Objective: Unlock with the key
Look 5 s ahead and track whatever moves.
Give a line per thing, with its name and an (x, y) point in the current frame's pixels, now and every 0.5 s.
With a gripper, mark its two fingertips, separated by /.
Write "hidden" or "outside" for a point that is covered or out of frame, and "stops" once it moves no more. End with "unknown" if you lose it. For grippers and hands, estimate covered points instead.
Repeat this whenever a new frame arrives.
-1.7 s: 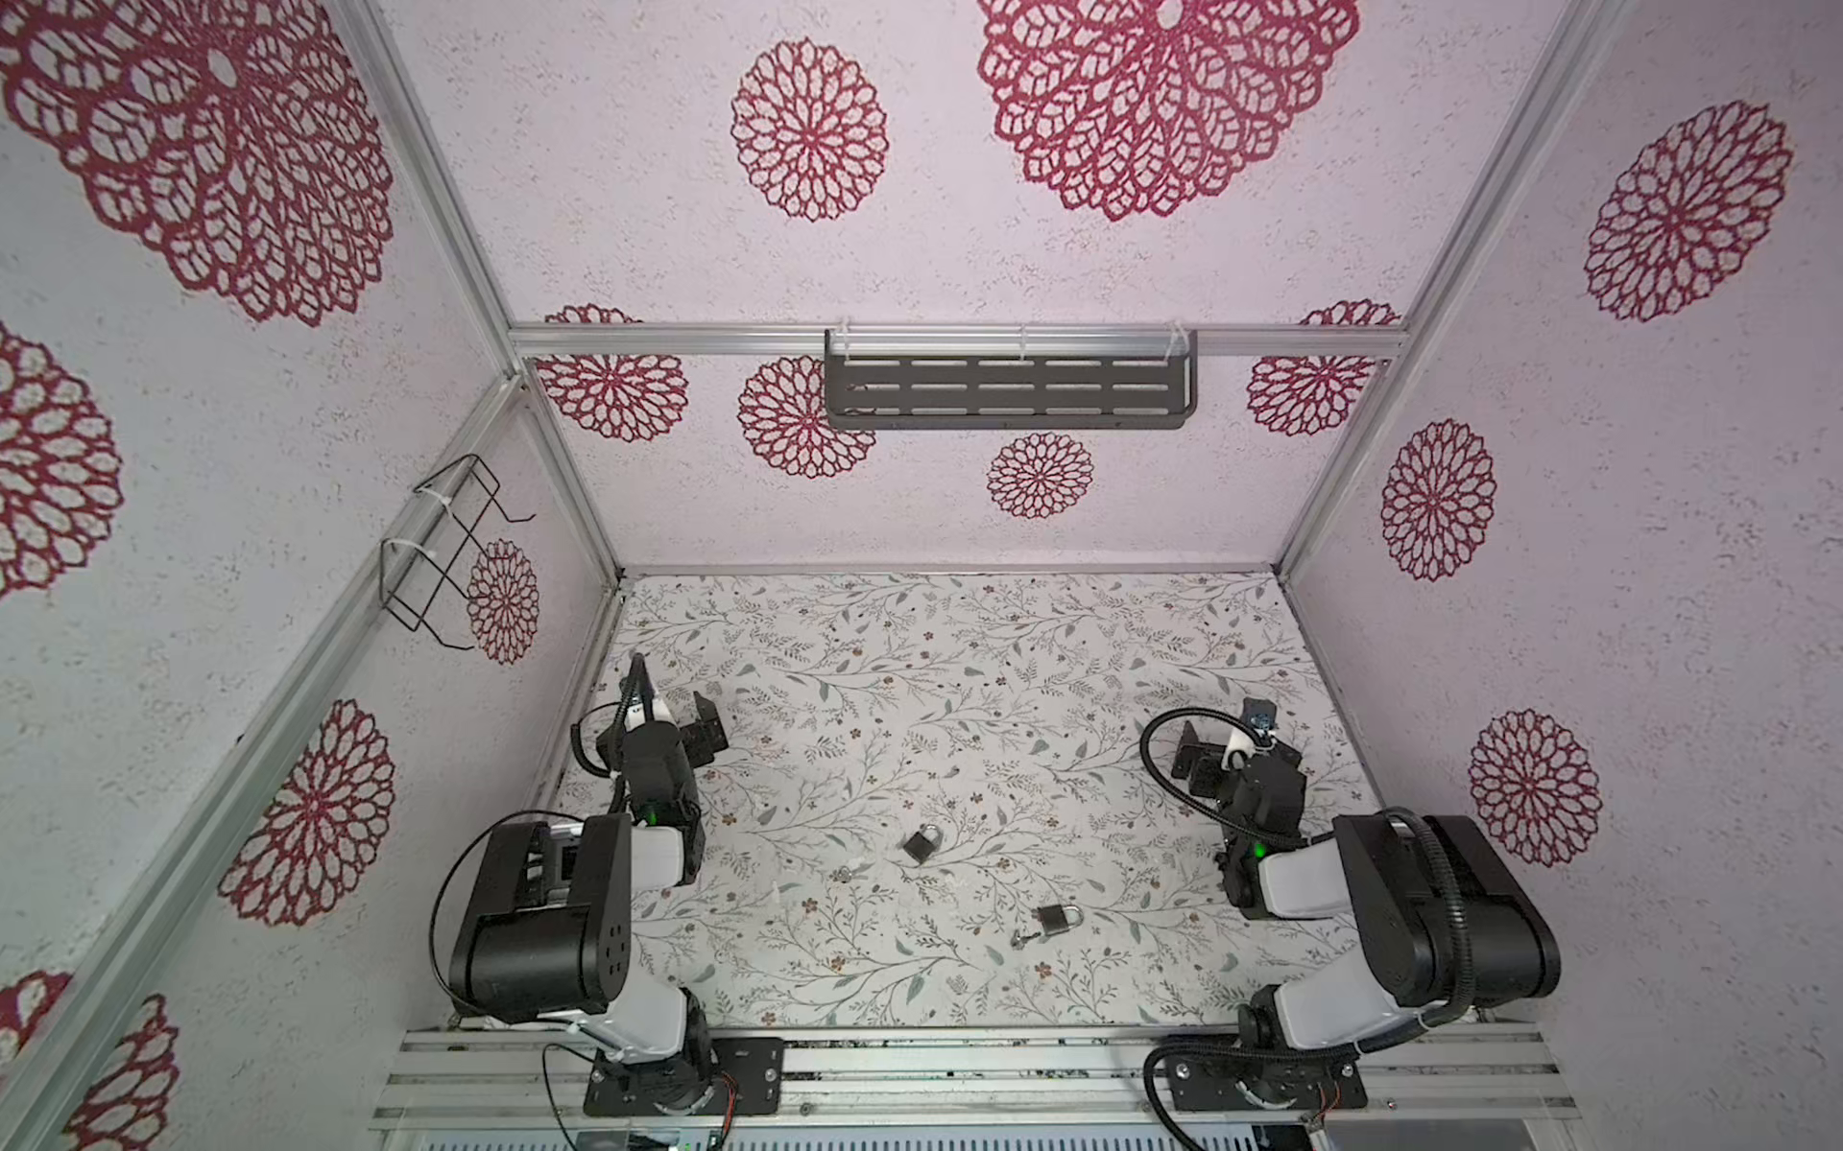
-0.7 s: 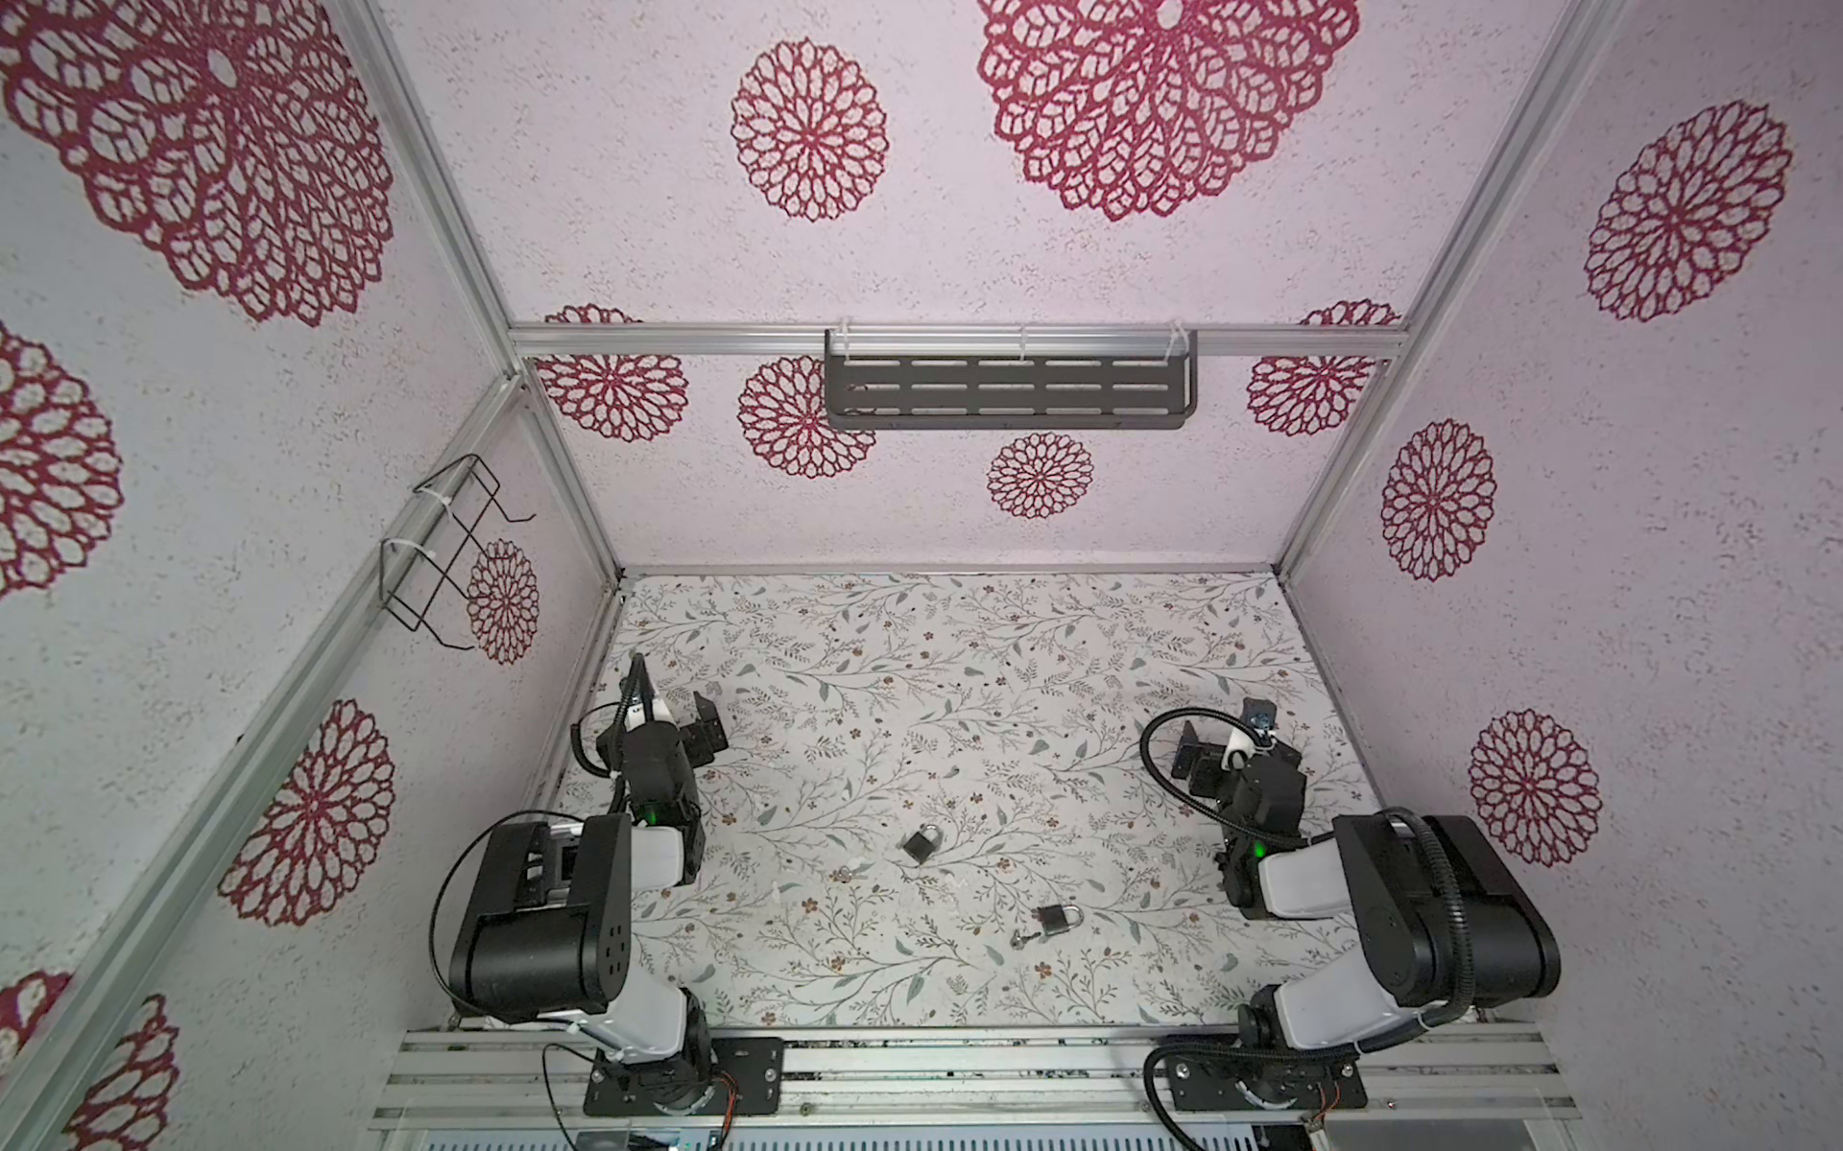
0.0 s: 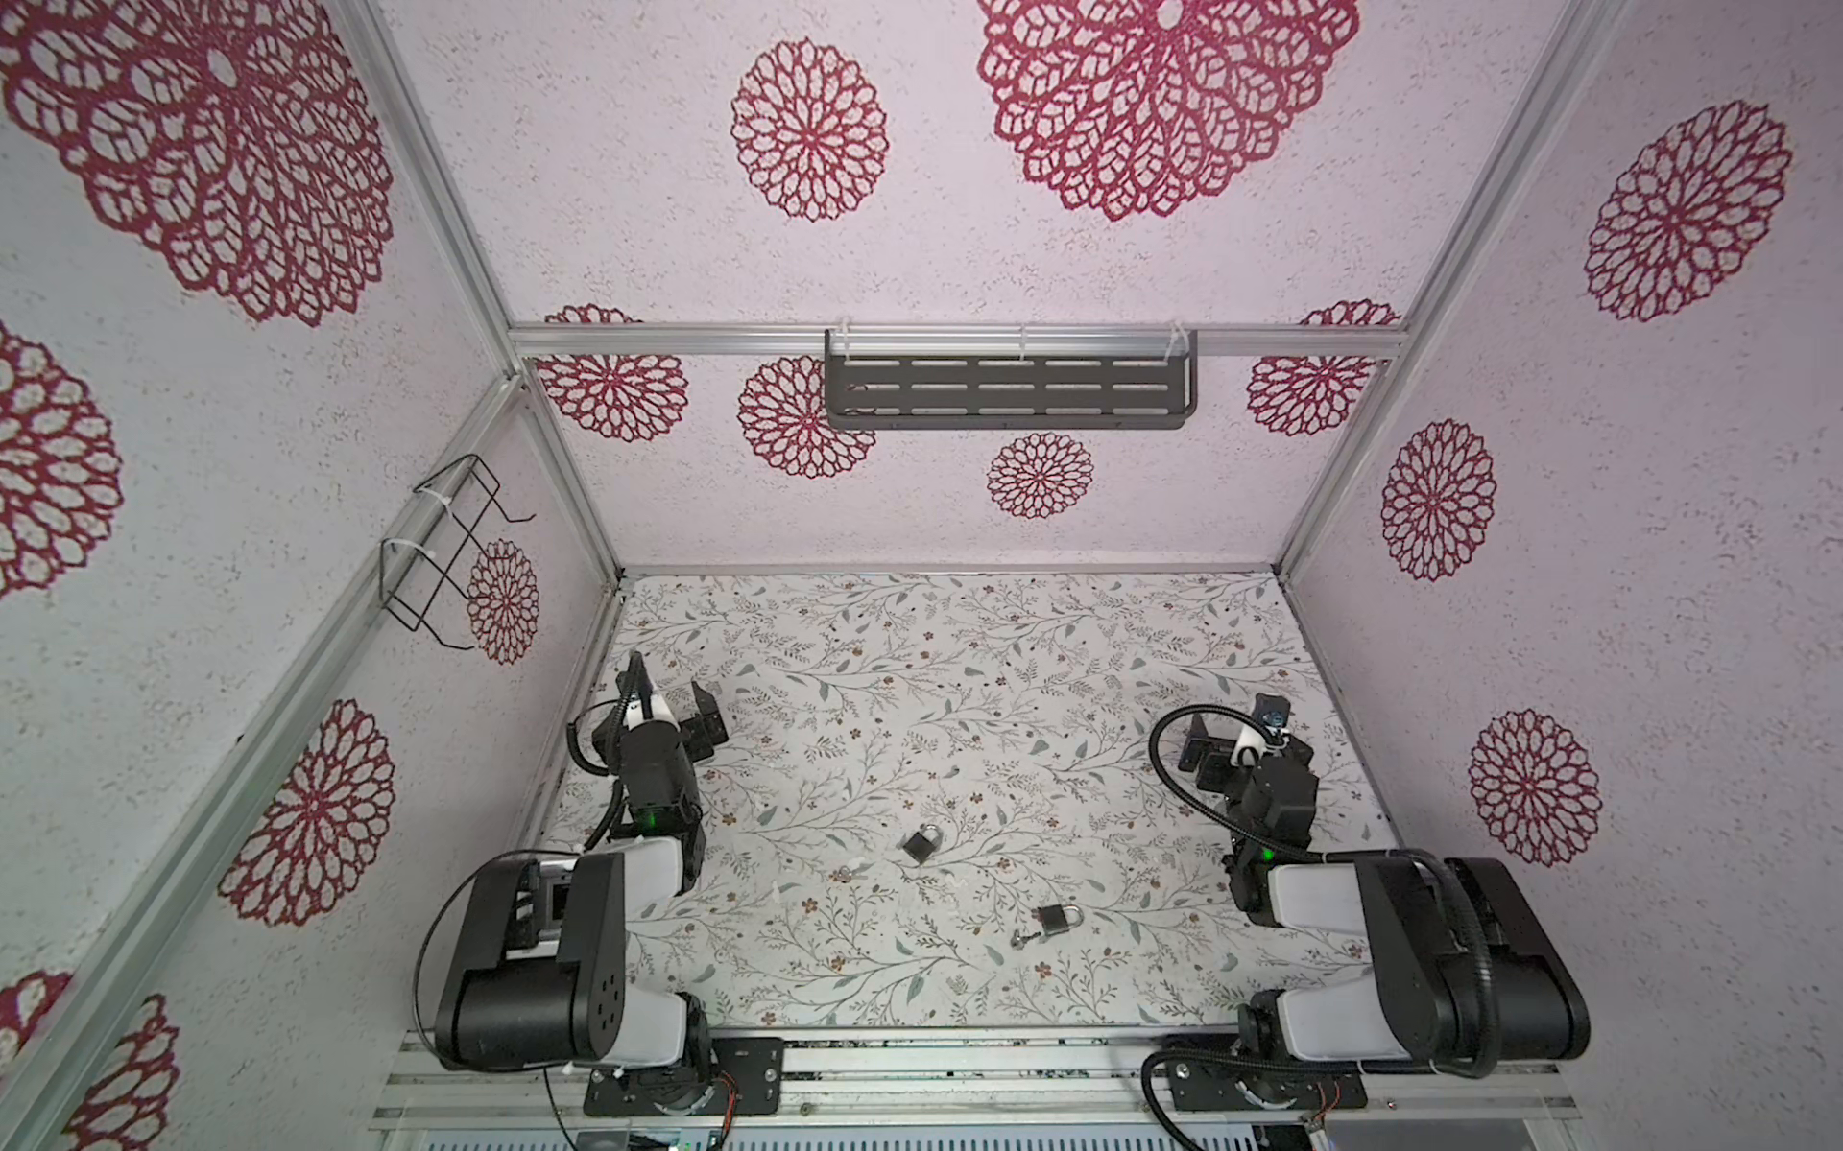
left gripper: (642, 682)/(694, 682) (656, 684)/(676, 666) (675, 705)/(689, 687) (741, 745)/(765, 736) (809, 784)/(841, 783) (855, 806)/(886, 809) (877, 813)/(906, 819) (887, 813)/(917, 828) (893, 811)/(925, 831) (895, 808)/(928, 823) (895, 793)/(936, 800)
right gripper: (1195, 716)/(1241, 725) (1202, 735)/(1230, 709) (1192, 764)/(1206, 730) (1123, 797)/(1133, 761) (1051, 853)/(1059, 817) (1015, 923)/(1021, 890) (1012, 950)/(1019, 923) (1012, 953)/(1019, 931) (1014, 949)/(1019, 936) (1010, 938)/(1013, 929) (995, 901)/(998, 893)

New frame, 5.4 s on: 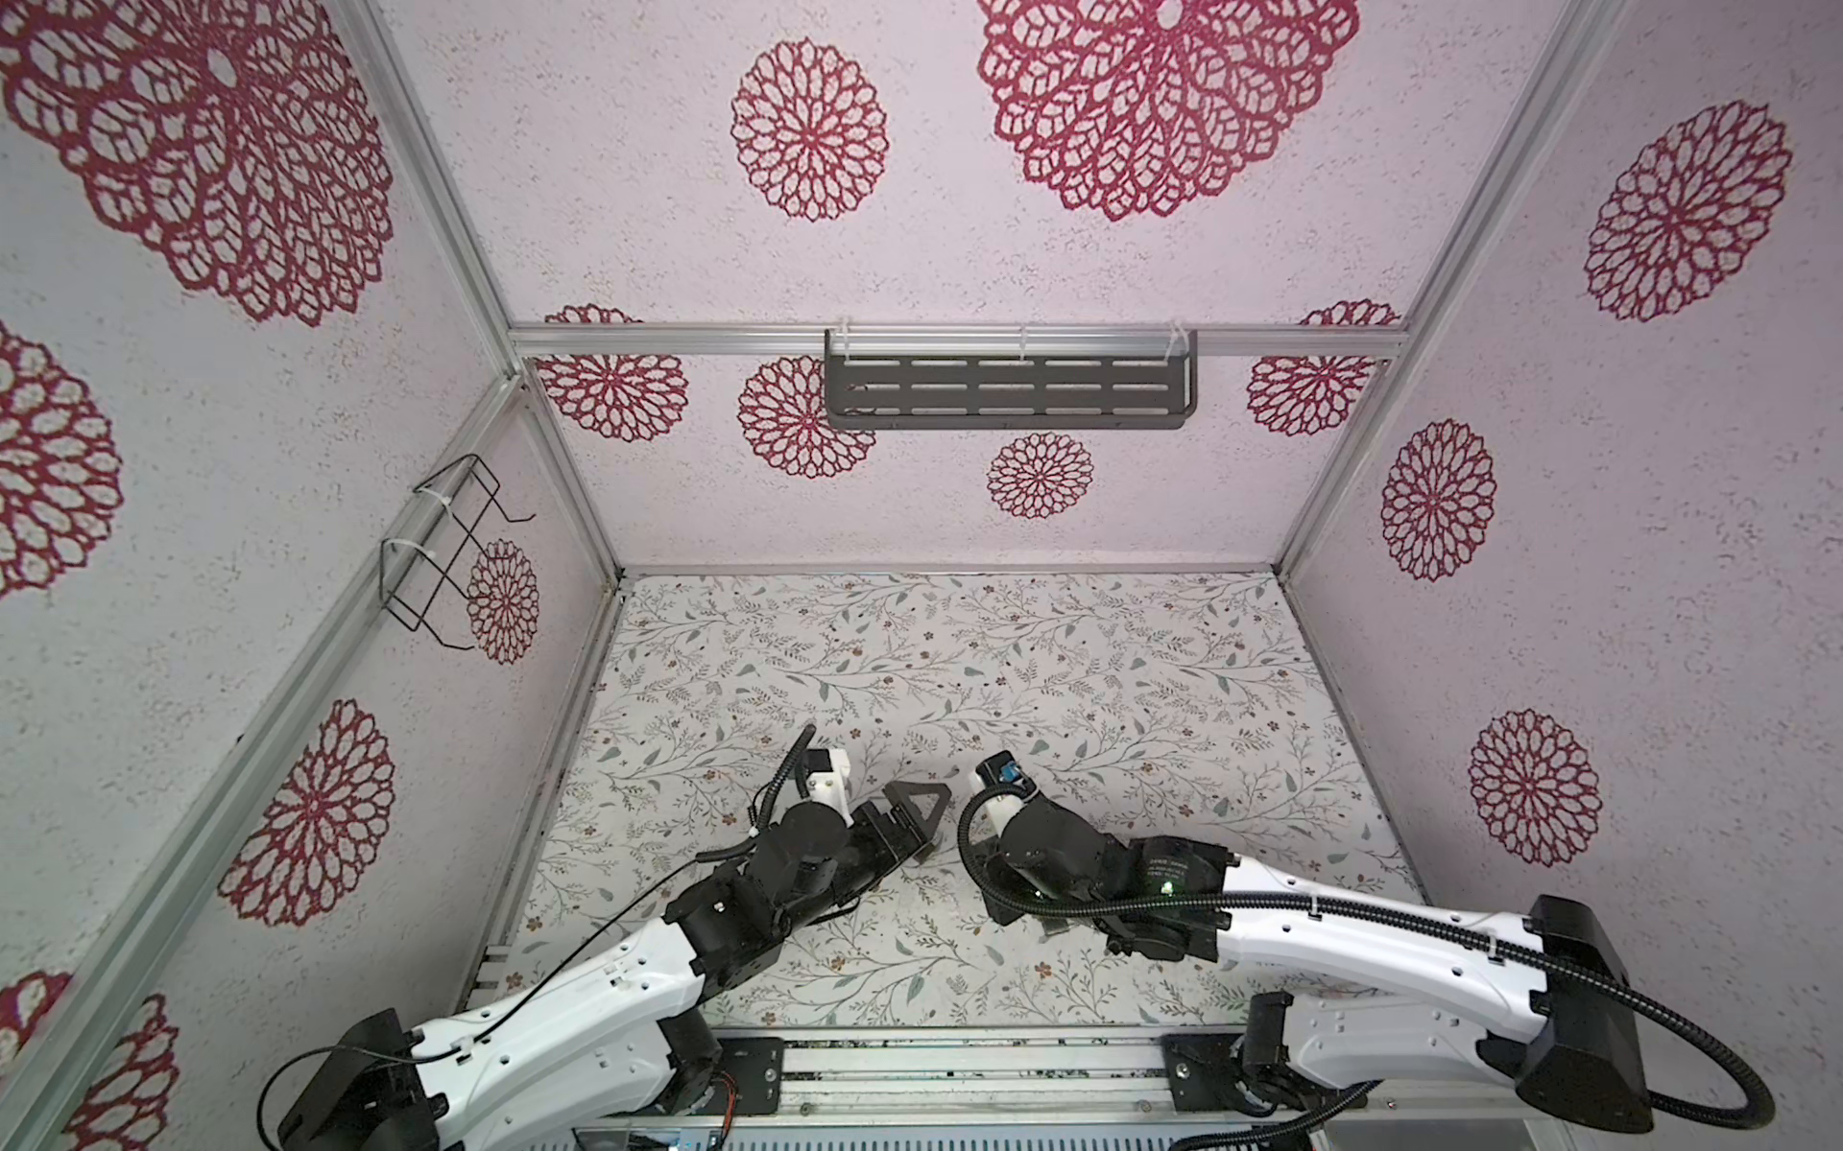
left gripper: (901, 783)/(950, 786) (914, 777)/(958, 787) (931, 781)/(968, 806) (955, 780)/(982, 804) (970, 782)/(987, 796) (974, 786)/(985, 795) (980, 790)/(989, 800) stops
right gripper: (985, 872)/(988, 863) (979, 822)/(982, 813) (975, 782)/(978, 773) (970, 770)/(973, 761) (965, 770)/(968, 761) (963, 770)/(966, 760) (973, 785)/(973, 764) (982, 799)/(980, 767) (981, 796)/(976, 772) (976, 788)/(977, 777) (978, 779)/(981, 768)

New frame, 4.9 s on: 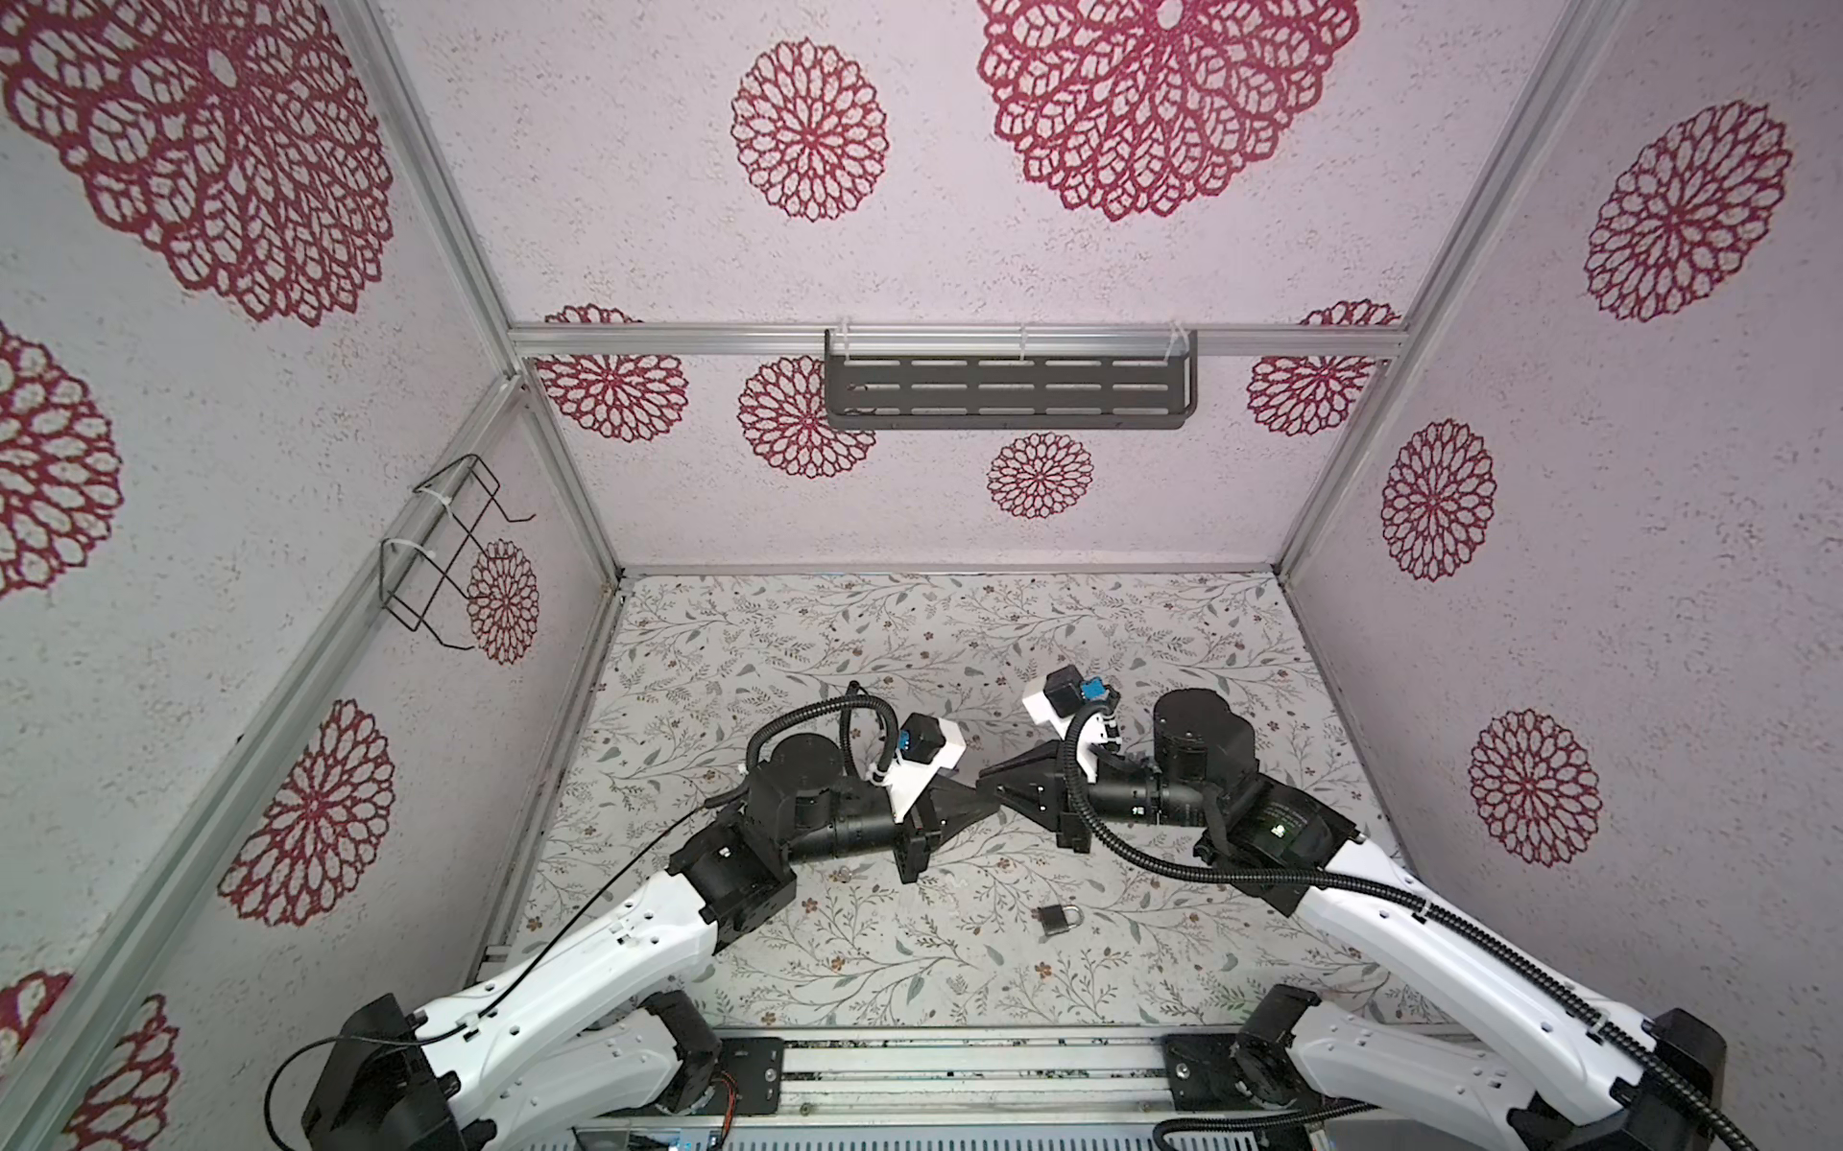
small silver key: (979, 786) (981, 730) (968, 694) (960, 679) (960, 676) (960, 679) (953, 693) (959, 718) (973, 737) (981, 749) (979, 754)
left gripper: (996, 797)/(1002, 806) (946, 737)/(981, 755) (947, 693)/(969, 702) (953, 678)/(963, 684) (956, 676)/(963, 682) (957, 679)/(962, 684) (945, 691)/(950, 696) (951, 715)/(952, 723) (965, 733)/(965, 739) (980, 740)/(980, 749) (982, 742)/(982, 751)
right gripper: (976, 786)/(979, 774) (993, 738)/(996, 728) (973, 700)/(978, 692) (963, 682)/(969, 673) (963, 678)/(969, 669) (969, 677)/(978, 668) (991, 679)/(1014, 668) (991, 724)/(1010, 705) (986, 759)/(995, 740) (978, 769)/(978, 756) (973, 772)/(976, 763)

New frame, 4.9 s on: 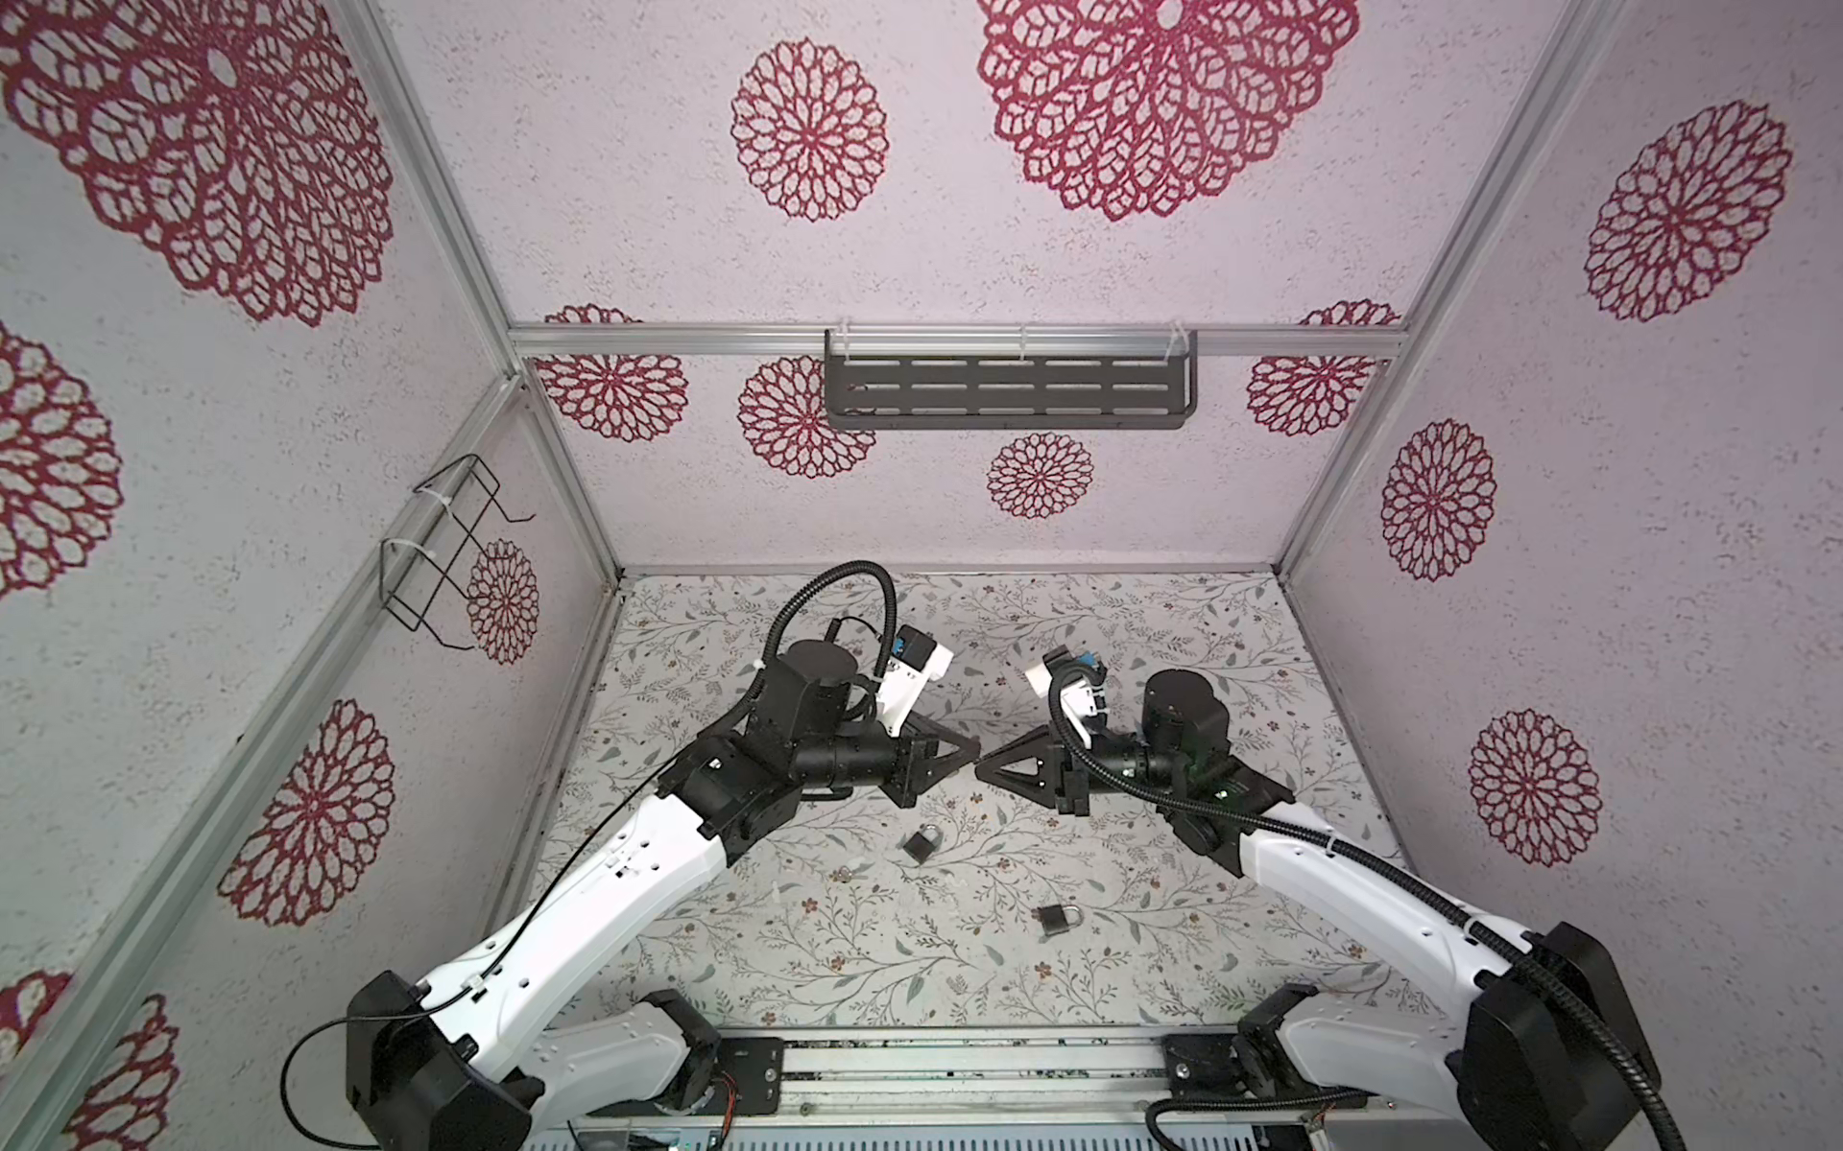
small silver key: (979, 754) (979, 754) (979, 757) (982, 754) (1042, 745) (1096, 758) (1135, 765) (1152, 765) stops
left gripper: (982, 742)/(982, 751) (982, 743)/(982, 752) (982, 745)/(982, 754) (973, 722)/(973, 731) (1002, 777)/(1002, 788) (1043, 853)/(1031, 875) (1077, 903)/(1053, 927) (1076, 909)/(1050, 932) (1072, 909)/(1048, 930) (1068, 908)/(1047, 924) (1042, 882)/(1024, 895)
right gripper: (973, 771)/(976, 763) (974, 775)/(976, 766) (976, 777)/(976, 768) (988, 768)/(988, 760) (1048, 763)/(1051, 754) (1100, 773)/(1103, 764) (1137, 779)/(1140, 770) (1155, 780)/(1158, 771) stops

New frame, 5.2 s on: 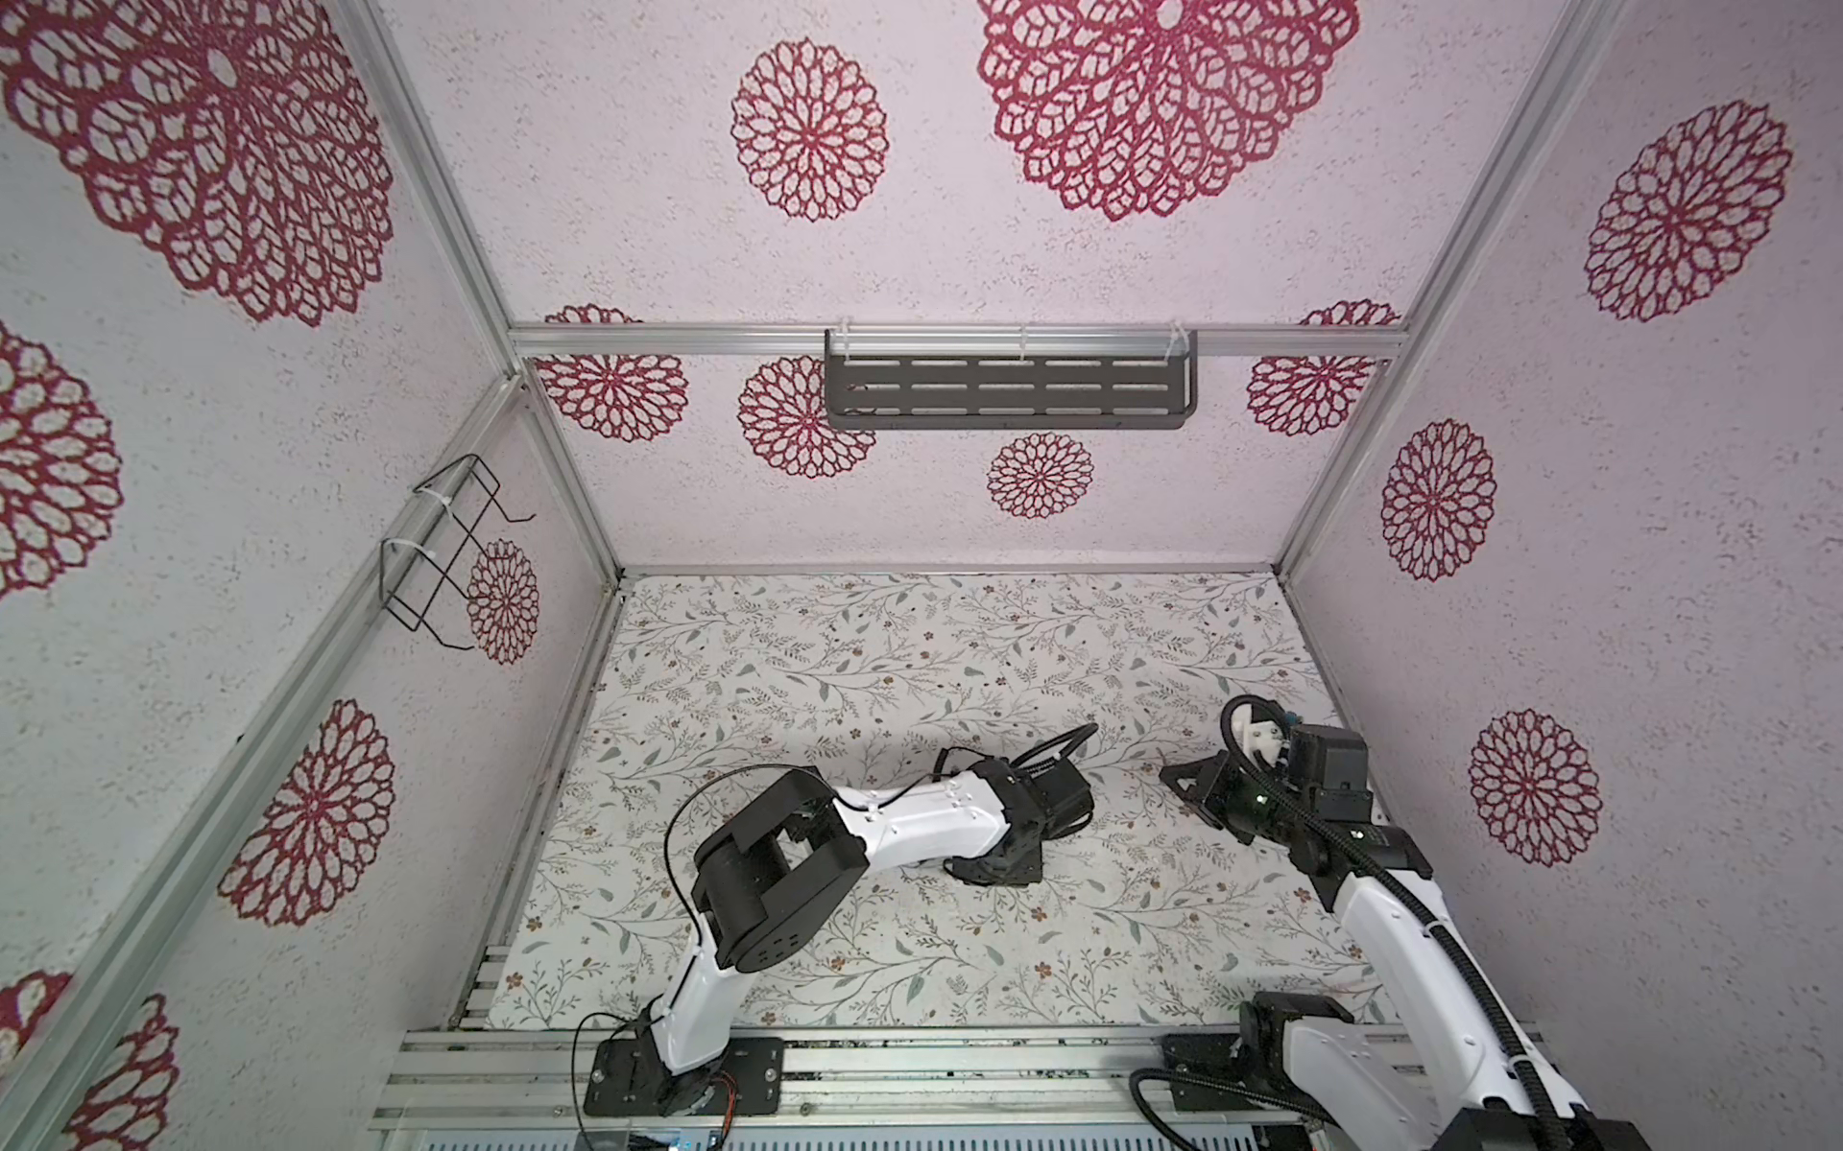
small silver key: (1158, 760) (1155, 760) (1155, 763) (1140, 757) (1060, 758) (1008, 756) (978, 747) stops
left gripper: (1019, 857)/(1002, 869) (1019, 857)/(1002, 869) (1019, 857)/(1002, 869) (1019, 797)/(1002, 809) (984, 740)/(968, 754) (966, 719)/(951, 734) stops
right gripper: (1161, 774)/(1161, 765) (1158, 774)/(1158, 765) (1158, 777)/(1158, 768) (1143, 771)/(1143, 763) (1059, 775)/(1062, 767) (1005, 773)/(1008, 764) (974, 763)/(978, 755) stops

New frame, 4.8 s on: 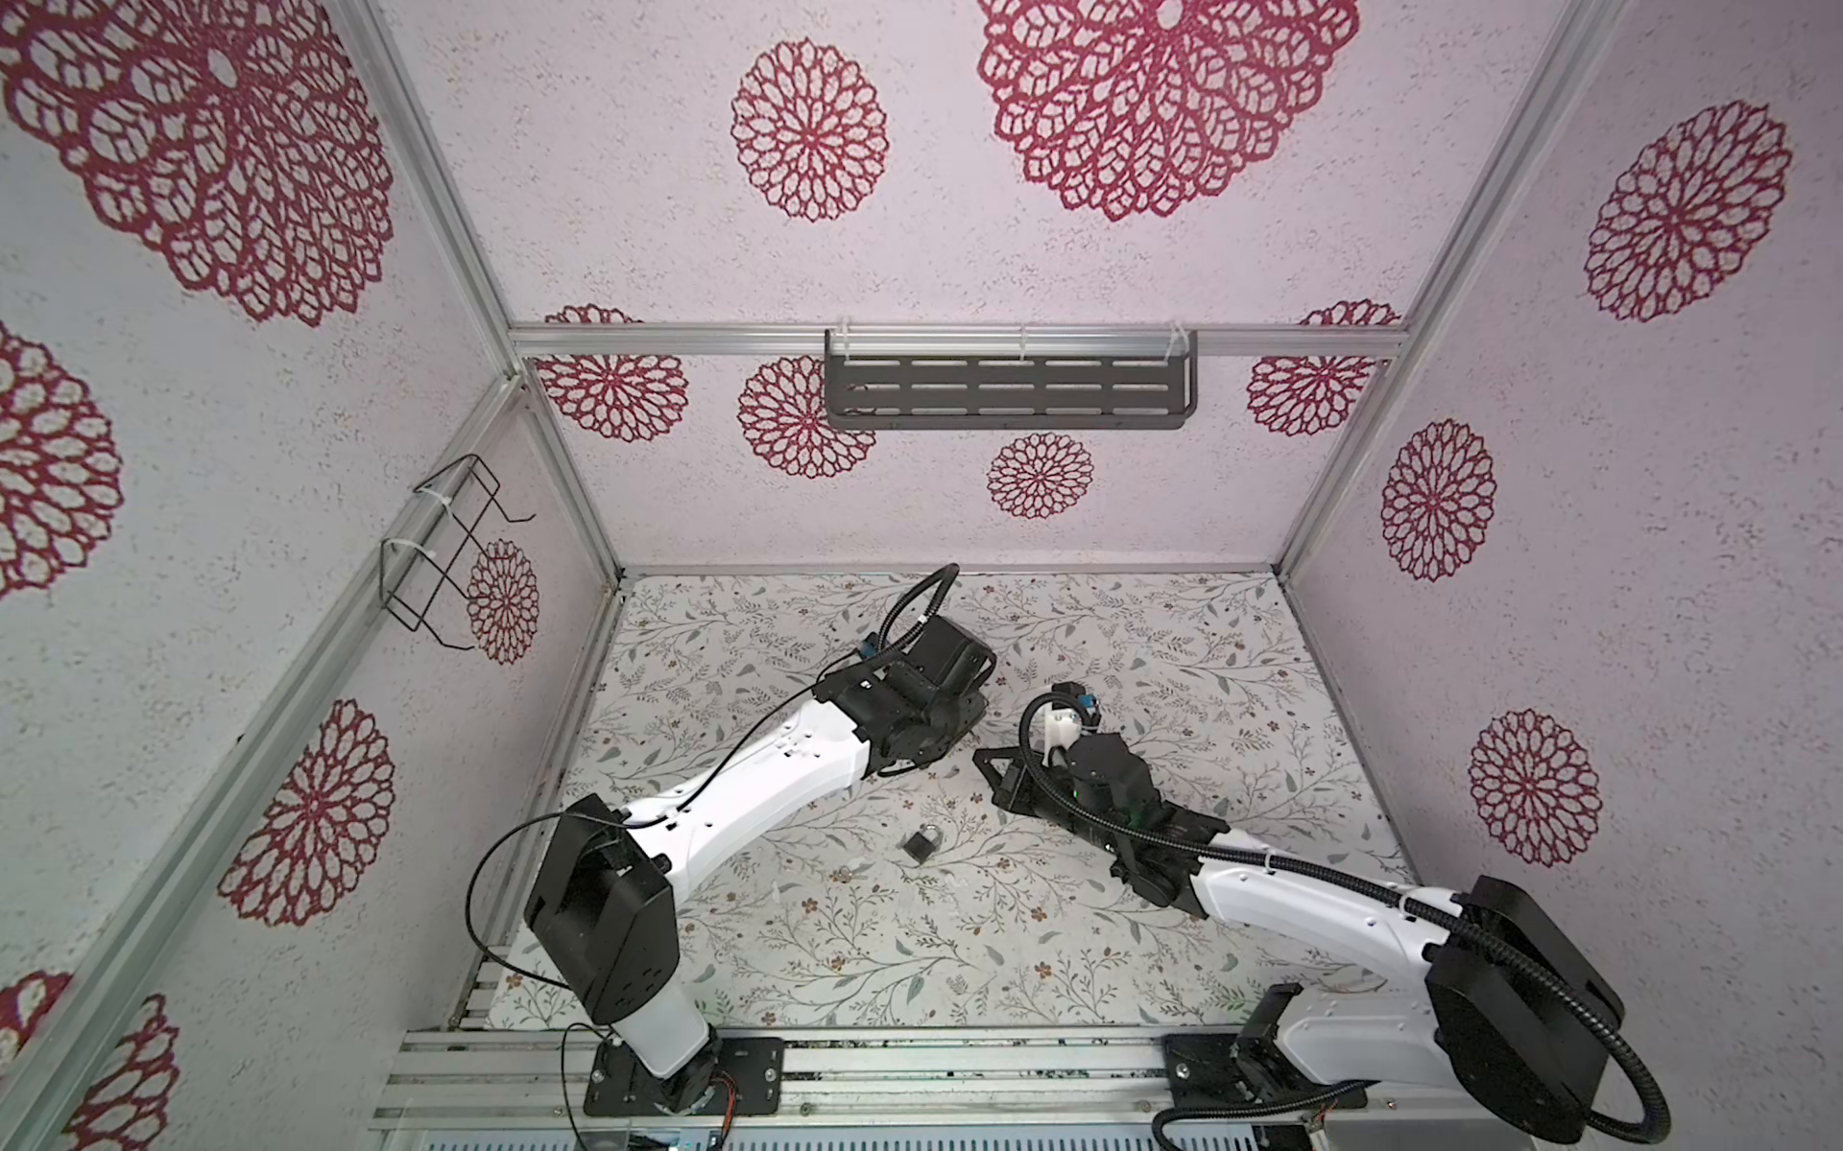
small silver key: (976, 740) (978, 734) (980, 729) (978, 727) (973, 731) (973, 731) (965, 737) (956, 742) (950, 751) stops
left gripper: (973, 711)/(959, 725) (977, 709)/(962, 723) (981, 707)/(967, 721) (981, 708)/(967, 723) (974, 714)/(960, 728) (971, 714)/(956, 728) (959, 722)/(945, 737) (950, 728)/(936, 742) (945, 737)/(930, 751) (944, 733)/(929, 747) (926, 729)/(911, 744)

